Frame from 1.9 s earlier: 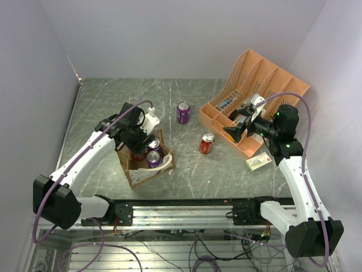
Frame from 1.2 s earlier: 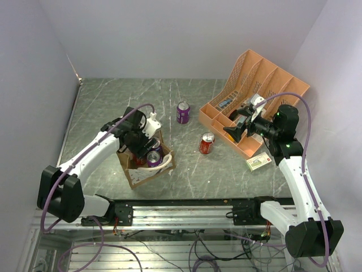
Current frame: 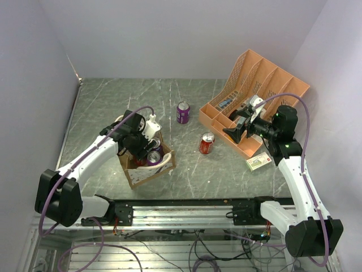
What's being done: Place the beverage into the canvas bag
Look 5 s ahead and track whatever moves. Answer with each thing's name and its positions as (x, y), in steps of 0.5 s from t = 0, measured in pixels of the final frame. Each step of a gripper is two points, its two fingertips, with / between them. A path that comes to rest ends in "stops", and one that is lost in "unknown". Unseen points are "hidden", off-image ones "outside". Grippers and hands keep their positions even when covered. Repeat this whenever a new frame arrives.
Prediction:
robot's left gripper: (137, 145)/(145, 156) (134, 143)/(144, 156) (132, 136)/(144, 149) (130, 121)/(144, 136) (119, 120)/(136, 135) (107, 125)/(126, 136) (108, 126)/(127, 136) (122, 125)/(131, 131) (141, 122)/(141, 122) (145, 120)/(146, 121) (133, 122)/(140, 128)
robot's right gripper: (223, 129)/(236, 112) (223, 129)/(236, 112) (223, 129)/(236, 112) (223, 129)/(235, 113) (210, 137)/(220, 121) (203, 145)/(213, 130) (201, 147)/(209, 133) (201, 146)/(207, 135) stops

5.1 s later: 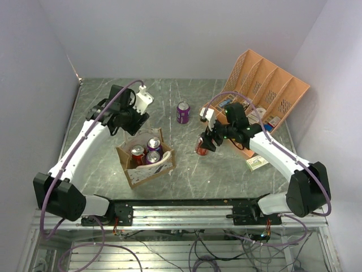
red soda can: (203, 145) (182, 132) (167, 135) (154, 143) (144, 152) (137, 157) (133, 160) (133, 161) (134, 163) hidden hidden
robot's left gripper: (129, 120)/(139, 129) (112, 121)/(128, 133) (114, 134)/(129, 145) (113, 136)/(126, 149) (107, 138)/(119, 152) (107, 135)/(119, 149) (109, 135)/(120, 146) (112, 138)/(119, 146) stops
robot's right gripper: (200, 145)/(205, 134) (181, 132)/(184, 117) (162, 135)/(162, 120) (153, 146)/(152, 131) (143, 156)/(142, 141) (135, 160)/(134, 145) (129, 163)/(129, 148) (130, 168)/(129, 154) (132, 173)/(132, 159) (133, 175)/(132, 162) (134, 176)/(133, 162)

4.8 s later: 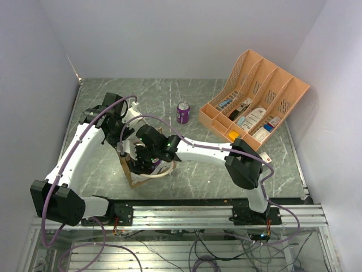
robot's left gripper: (112, 138)/(119, 145) (111, 137)/(118, 144) (111, 137)/(118, 144) (110, 136)/(117, 144) (109, 135)/(116, 144) (110, 128)/(118, 136) (125, 113)/(134, 123) (152, 104)/(163, 119) (168, 102)/(179, 115) (176, 102)/(187, 114) (181, 106)/(191, 117)
robot's right gripper: (134, 176)/(132, 162) (134, 176)/(133, 162) (134, 177)/(132, 162) (134, 177)/(132, 159) (134, 172)/(132, 152) (147, 157)/(146, 136) (193, 128)/(199, 109) (222, 133)/(233, 116) (225, 132)/(238, 116) (229, 130)/(243, 114) (229, 130)/(244, 114)

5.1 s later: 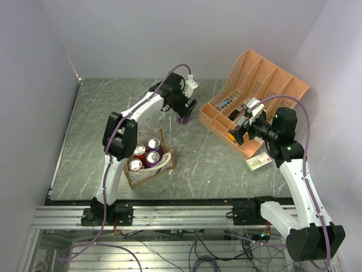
purple soda can: (183, 113) (183, 113) (182, 113) (180, 105) (152, 126) (143, 134) (135, 142) (128, 149) (124, 150) stops
robot's left gripper: (182, 106)/(191, 117) (184, 106)/(192, 115) (183, 107)/(190, 116) (178, 92)/(186, 105) (152, 114)/(160, 128) (134, 128)/(143, 141) (131, 136)/(141, 149) (129, 137)/(138, 150) (126, 140)/(135, 152) (125, 139)/(135, 151) (125, 142)/(135, 154)
robot's right gripper: (229, 130)/(244, 114) (229, 131)/(243, 116) (228, 132)/(243, 117) (228, 133)/(242, 117) (227, 133)/(241, 118) (225, 135)/(238, 119) (225, 135)/(238, 119) (225, 135)/(238, 119) (225, 135)/(239, 119) (225, 135)/(238, 119) (218, 138)/(228, 121)

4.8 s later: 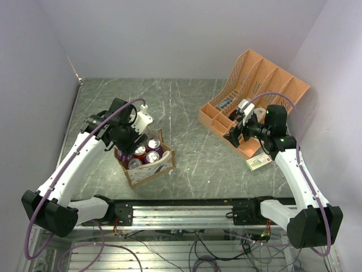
purple soda can: (124, 151) (127, 154) hidden hidden hidden (126, 156) (128, 157) stops
robot's left gripper: (124, 140)/(134, 152) (124, 143)/(134, 154) (125, 143)/(133, 157) (127, 145)/(134, 159) (124, 145)/(131, 158) (120, 148)/(130, 159) (113, 144)/(126, 158) (114, 139)/(128, 153) (114, 135)/(128, 149) (106, 133)/(124, 145) (106, 137)/(123, 149)
robot's right gripper: (223, 136)/(236, 120) (194, 144)/(199, 127) (163, 140)/(168, 126) (161, 145)/(165, 137) (164, 140)/(165, 140) (165, 141)/(165, 140) (165, 141)/(165, 141) (164, 142)/(165, 141) (160, 141)/(163, 131) (168, 141)/(173, 123) (192, 126)/(203, 108)

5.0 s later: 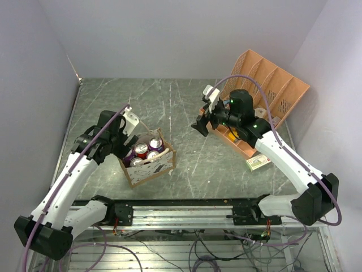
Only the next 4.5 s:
robot's left gripper: (106, 136)/(123, 149) (110, 139)/(125, 153) (107, 130)/(125, 143) (92, 107)/(116, 113) (86, 107)/(112, 110) (87, 112)/(112, 116) (84, 114)/(110, 118) (82, 115)/(109, 118) stops
robot's right gripper: (192, 125)/(203, 108) (198, 125)/(209, 109) (213, 119)/(229, 105) (235, 117)/(256, 109) (247, 112)/(271, 105) (253, 114)/(278, 108) (254, 114)/(279, 109) stops

